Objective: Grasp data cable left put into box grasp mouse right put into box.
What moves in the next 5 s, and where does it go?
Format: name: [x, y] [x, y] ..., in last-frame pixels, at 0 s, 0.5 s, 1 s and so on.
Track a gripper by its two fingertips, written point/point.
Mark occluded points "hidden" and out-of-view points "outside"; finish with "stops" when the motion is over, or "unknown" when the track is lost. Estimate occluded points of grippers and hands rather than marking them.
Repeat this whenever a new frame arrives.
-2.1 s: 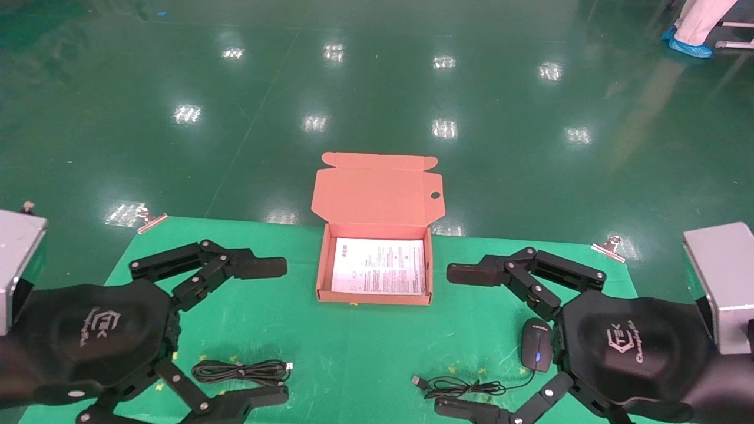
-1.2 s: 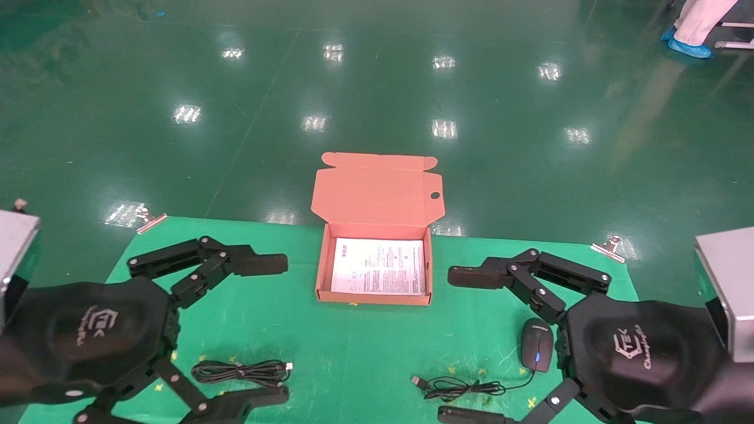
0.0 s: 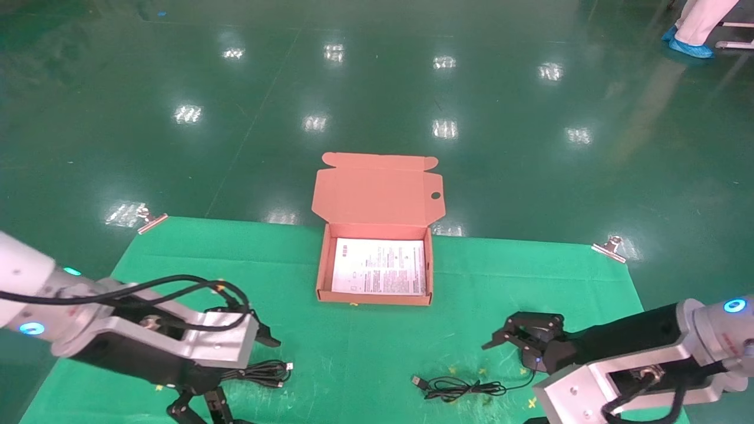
black coiled data cable: [243, 372] [243, 372] [243, 372] [243, 372] [243, 372] [243, 372] [243, 373] [243, 376] [241, 373] [230, 327] [233, 214]
black wired mouse: [536, 345] [536, 345] [536, 345] [536, 345] [536, 345] [536, 345] [536, 345] [536, 345] [536, 344] [521, 316] [452, 216]
robot's left gripper: outside/[280, 362] [230, 417]/[253, 359] [237, 415]/[252, 361] [248, 403]/[254, 355] [240, 405]/[245, 359] [236, 408]/[240, 363] [238, 404]/[241, 367] [241, 395]/[242, 377] [238, 384]/[239, 377] [221, 307]/[222, 301] [228, 219]/[228, 213]
robot's right gripper: [516, 423]/[486, 356] [537, 421]/[502, 366] outside/[487, 374] outside/[462, 376] [492, 419]/[469, 372] [493, 411]/[473, 366] [489, 408]/[473, 371] [483, 399]/[475, 381] [484, 386]/[482, 381] [498, 286]/[498, 283] [449, 155]/[449, 151]

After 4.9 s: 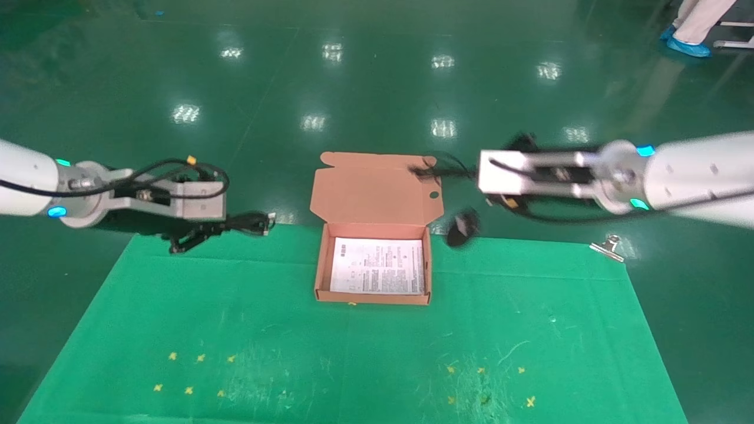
black coiled data cable: [227, 226] [256, 164] [262, 125] [256, 129] [227, 158] [205, 170] [199, 170] [204, 172] [222, 179] [289, 210] [355, 240]
black wired mouse: [463, 227] [409, 172] [384, 132] [384, 152] [367, 179] [350, 236] [352, 263] [357, 273] [361, 281] [366, 281] [370, 282]
robot's left gripper: [224, 232]/[225, 226] [245, 175]/[245, 168] [251, 132]/[251, 126] [245, 138]/[244, 132] [219, 166]/[219, 160] [190, 176]/[190, 170] [180, 178]/[180, 172] [180, 178]/[180, 172] [225, 187]/[225, 181] [319, 205]/[319, 200] [358, 239]/[359, 234]
robot's right gripper: [463, 175]/[463, 172] [393, 97]/[393, 94] [356, 57]/[356, 53] [354, 59]/[354, 55] [345, 114]/[345, 110] [334, 180]/[334, 176] [329, 212]/[329, 209] [366, 240]/[367, 237] [382, 239]/[384, 234] [445, 197]/[452, 178] [494, 176]/[510, 138]

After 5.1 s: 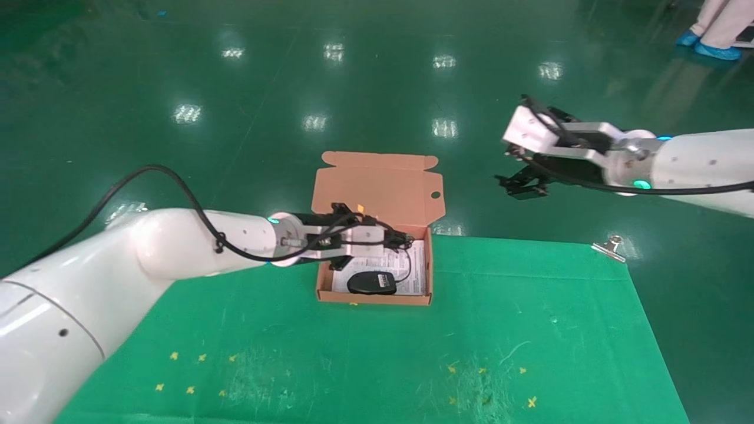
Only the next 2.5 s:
black coiled data cable: [369, 246] [371, 247] [371, 254] [370, 265] stops
robot's left gripper: [362, 244]/[363, 239] [367, 247]/[368, 242] [361, 244]/[362, 234] [344, 209]/[342, 184] [351, 248]/[342, 210] [358, 276]/[341, 231]
robot's right gripper: [500, 174]/[518, 133] [516, 170]/[538, 121] [517, 160]/[539, 111] [524, 101]/[549, 43] [495, 160]/[518, 110] [452, 236]/[474, 190]

